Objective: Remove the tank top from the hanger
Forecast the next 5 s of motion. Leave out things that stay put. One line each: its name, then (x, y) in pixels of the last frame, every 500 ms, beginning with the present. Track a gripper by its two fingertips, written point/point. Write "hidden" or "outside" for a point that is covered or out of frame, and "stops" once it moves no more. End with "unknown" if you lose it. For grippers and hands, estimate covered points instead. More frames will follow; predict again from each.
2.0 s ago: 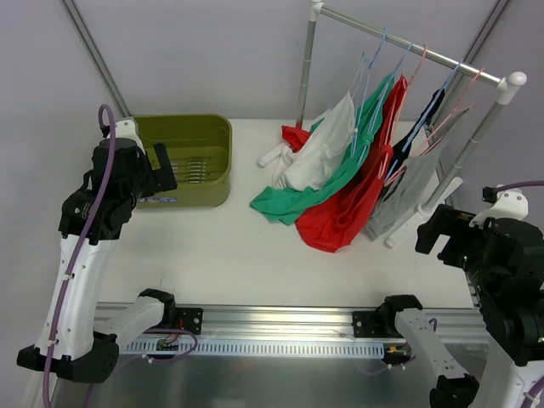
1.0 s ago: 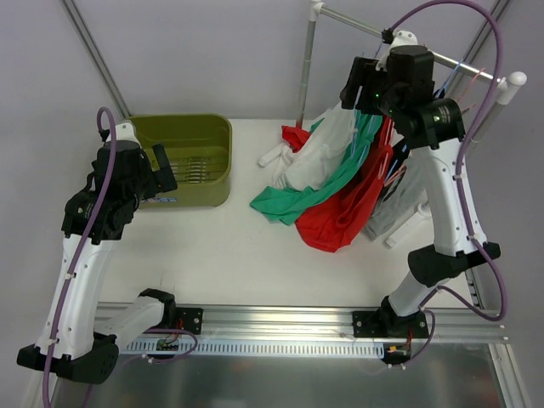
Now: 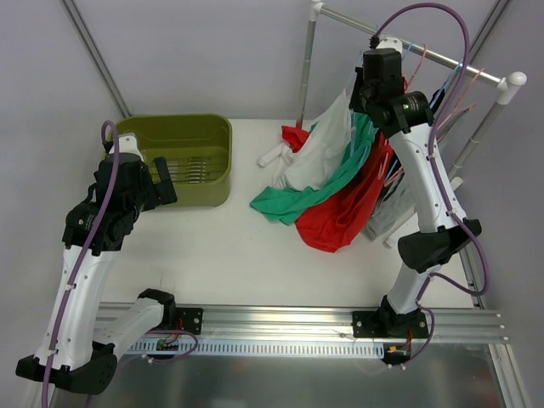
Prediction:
white tank top: (317, 150) (316, 145) (311, 158) (296, 181) (298, 187) (296, 191) (287, 194) (278, 198) (275, 207) (274, 222) (269, 230)
blue wire hanger: (363, 94) (364, 82) (336, 120) (332, 151) (333, 159) (332, 162) (328, 161) (325, 160) (308, 124) (281, 76) (310, 78)
robot's left gripper: (132, 195)/(169, 187) (133, 191)/(171, 184) (151, 163)/(188, 159) (240, 120)/(265, 132) (263, 112)/(278, 123) (272, 112)/(279, 117) (259, 105)/(260, 105) (215, 104)/(216, 104) (238, 172)/(238, 172) (249, 235)/(249, 235) (225, 227)/(227, 227)
robot's right gripper: (360, 98)/(360, 98) (368, 92)/(368, 92) (343, 136)/(343, 136) (356, 170)/(356, 170) (354, 179)/(354, 179) (353, 180)/(353, 180) (350, 181)/(350, 181) (352, 204)/(352, 204) (322, 143)/(322, 143) (278, 118)/(278, 118) (313, 119)/(313, 119)

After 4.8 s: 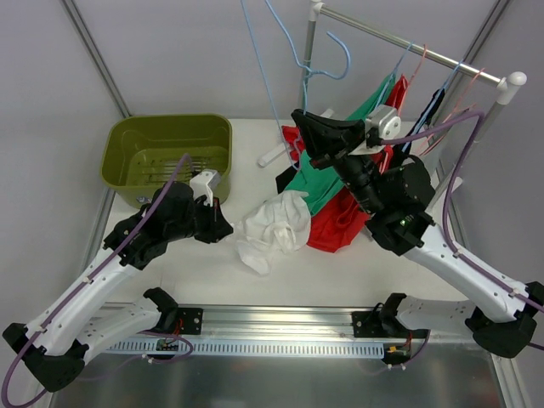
white tank top: (272, 228) (266, 232) (264, 235) (264, 235) (264, 235) (264, 235) (264, 235) (264, 235) (262, 236) (247, 208) (208, 147)
blue wire hanger: (286, 65) (337, 93) (350, 88) (345, 81) (344, 81) (344, 83) (346, 83) stops
robot's left gripper: (232, 229)/(232, 229) (210, 224)/(239, 229) (204, 210)/(234, 216) (201, 216)/(231, 222) (204, 218)/(234, 225) (209, 216)/(238, 223) (212, 215)/(241, 222) (242, 215)/(269, 223) (266, 233)/(284, 238) (255, 220)/(256, 220) (169, 80)/(170, 80)
robot's right gripper: (295, 110)/(295, 110) (342, 140)/(342, 140) (346, 97)/(346, 97) (338, 84)/(338, 84) (342, 86)/(342, 86) (342, 90)/(342, 90) (317, 91)/(346, 98) (334, 126)/(367, 131) (362, 154)/(396, 156) (393, 162)/(430, 165) (385, 157)/(421, 159)

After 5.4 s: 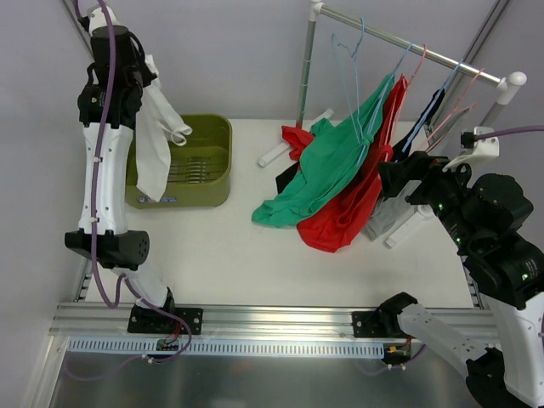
white tank top: (156, 132) (177, 155) (181, 165) (181, 165) (181, 165) (181, 165) (181, 165) (181, 165) hidden (181, 165) (181, 165)
green tank top: (325, 167) (325, 167) (325, 167) (325, 167) (327, 164) (332, 159) (336, 185) (336, 208) (331, 215) (321, 206) (308, 200)
blue wire hanger: (381, 110) (381, 110) (381, 110) (381, 110) (383, 107) (389, 102) (392, 148) (388, 188) (373, 201) (354, 199) (323, 135)
robot's left gripper: (140, 69)/(141, 68) (155, 125)/(170, 117) (169, 157)/(201, 150) (177, 200)/(207, 195) (179, 198)/(209, 194) (179, 195)/(209, 191) (200, 157)/(226, 164) (296, 135)/(318, 160) (316, 139)/(318, 141) (223, 110)/(224, 110) (217, 164)/(218, 165)
robot's right gripper: (380, 162)/(415, 163) (360, 170)/(393, 170) (352, 134)/(380, 138) (372, 110)/(381, 112) (381, 112)/(381, 112) (390, 110)/(390, 110) (404, 166)/(404, 166) (392, 224)/(392, 224) (389, 229)/(389, 229) (376, 237)/(376, 237) (359, 175)/(359, 175)

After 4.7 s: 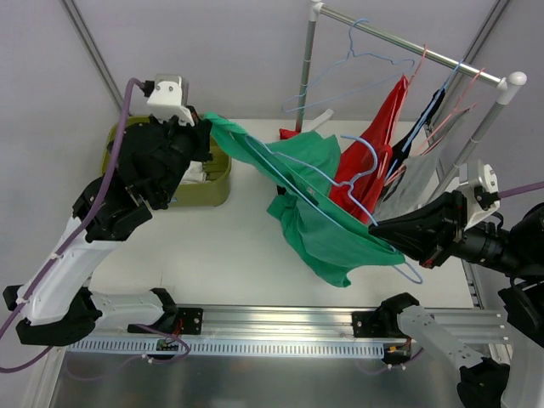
green tank top: (313, 199) (304, 200) (301, 203) (297, 216) (295, 220) stops
blue wire hanger: (342, 198) (307, 80) (317, 53) (357, 94) (370, 99) (365, 91) (352, 84) (339, 77) stops
robot's left gripper: (207, 119)/(208, 120) (239, 199)/(240, 199) (267, 259)/(267, 260) (235, 235)/(253, 243) (223, 223)/(253, 234) (221, 219)/(250, 232) (217, 220)/(246, 234) (220, 216)/(248, 231) (236, 210)/(266, 224) (288, 212)/(315, 220) (302, 222)/(303, 222)
robot's right gripper: (370, 225)/(370, 225) (343, 125)/(343, 125) (301, 85)/(301, 85) (361, 110)/(361, 110) (369, 138)/(369, 138) (361, 88)/(361, 88) (349, 100)/(349, 100) (329, 89)/(329, 89) (319, 103)/(348, 112) (385, 155)/(419, 161) (387, 179)/(421, 182)

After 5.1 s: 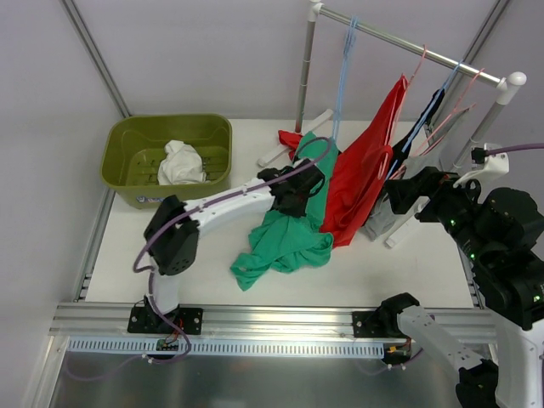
green tank top: (292, 221) (227, 141) (176, 124) (168, 141) (158, 139) (169, 143) (176, 157) stops
pink wire hanger: (399, 114) (399, 114) (399, 114) (399, 114) (399, 114) (399, 114) (399, 114) (397, 114) (395, 113) (392, 103) (389, 112)
robot's left gripper: (296, 212)/(296, 212) (207, 77)/(209, 76) (145, 62)/(146, 61) (150, 101)/(151, 101) (123, 83)/(124, 82) (165, 107)/(166, 107) (151, 135)/(181, 122) (153, 167)/(187, 160) (161, 179)/(194, 174) (160, 178)/(194, 175) (172, 156)/(204, 156)
robot's right gripper: (388, 180)/(422, 182) (387, 175)/(422, 178) (387, 176)/(421, 178) (392, 173)/(426, 176) (378, 173)/(412, 176) (384, 174)/(417, 177) (389, 148)/(424, 154) (382, 116)/(405, 120) (392, 120)/(395, 121) (391, 113)/(391, 113) (386, 130)/(386, 130)

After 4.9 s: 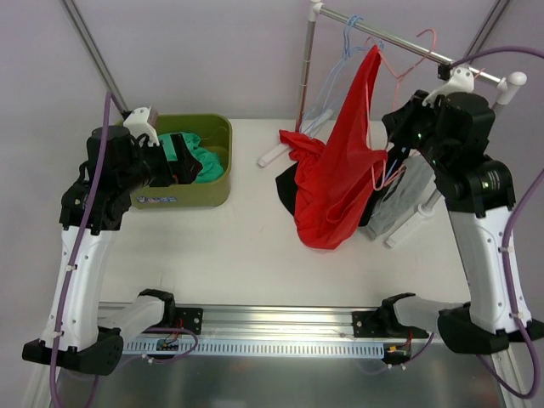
red tank top: (337, 168) (342, 188) (337, 199) (337, 200) (319, 192) (309, 215) (302, 230) stops
blue wire hanger: (342, 75) (339, 73) (343, 72) (344, 71) (344, 71) (344, 71) (342, 71) (344, 73) (339, 72) (324, 74) (331, 78)
blue wire hanger: (343, 76) (341, 74) (344, 73) (346, 72) (346, 72) (345, 72) (343, 72) (345, 74) (340, 72) (325, 75) (334, 79)
pink wire hanger: (387, 100) (397, 158) (388, 179) (382, 180) (364, 169) (360, 86) (398, 75) (397, 111) (383, 73) (346, 78) (347, 82)
robot's left gripper: (169, 165)/(201, 164) (242, 119)/(268, 138) (328, 112)/(343, 127) (326, 116)/(326, 116) (224, 100)/(225, 100) (278, 221)/(279, 221) (252, 228)/(257, 230) (234, 207)/(264, 217) (222, 214)/(252, 225) (222, 223)/(251, 235) (227, 224)/(256, 235)
robot's right gripper: (387, 117)/(387, 117) (406, 187)/(406, 187) (402, 209)/(402, 209) (396, 201)/(396, 201) (384, 206)/(384, 206) (365, 80)/(365, 80) (401, 106)/(401, 106) (390, 138)/(390, 138) (377, 85)/(377, 85) (342, 92)/(342, 92) (340, 98)/(347, 100)

